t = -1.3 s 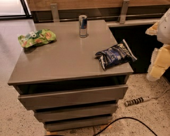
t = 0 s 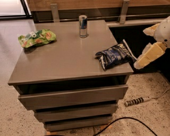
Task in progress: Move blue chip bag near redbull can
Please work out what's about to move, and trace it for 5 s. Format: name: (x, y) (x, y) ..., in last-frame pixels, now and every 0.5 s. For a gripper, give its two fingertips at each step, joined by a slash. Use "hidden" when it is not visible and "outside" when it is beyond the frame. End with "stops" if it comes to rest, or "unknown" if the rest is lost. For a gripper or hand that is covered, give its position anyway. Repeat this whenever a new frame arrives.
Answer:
blue chip bag: (116, 55) (116, 55) (116, 55) (116, 55) (115, 56) (113, 56) (112, 53) (112, 50) (113, 42) (111, 36) (105, 30)
robot gripper with yellow fingers: (136, 66)/(144, 31) (127, 62)/(135, 37) (119, 59)/(126, 42) (111, 57)/(118, 47) (107, 59)/(113, 51) (107, 59)/(111, 53) (107, 56)/(110, 52) (109, 51)/(110, 48) (110, 43)/(111, 41) (108, 37)/(109, 34) (103, 31)/(104, 28)

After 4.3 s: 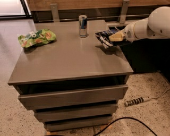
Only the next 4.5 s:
blue chip bag: (112, 38) (107, 32) (103, 30) (100, 30) (97, 31) (95, 32) (94, 34) (95, 36) (95, 39) (95, 39)
robot gripper with yellow fingers: (109, 39)/(110, 36) (104, 33)/(106, 30) (101, 30)/(102, 28) (97, 31)/(99, 28) (95, 31)/(96, 29) (92, 32)/(93, 30) (91, 33)/(92, 31) (90, 36)/(93, 33) (87, 40)/(95, 34) (92, 42)/(101, 34)

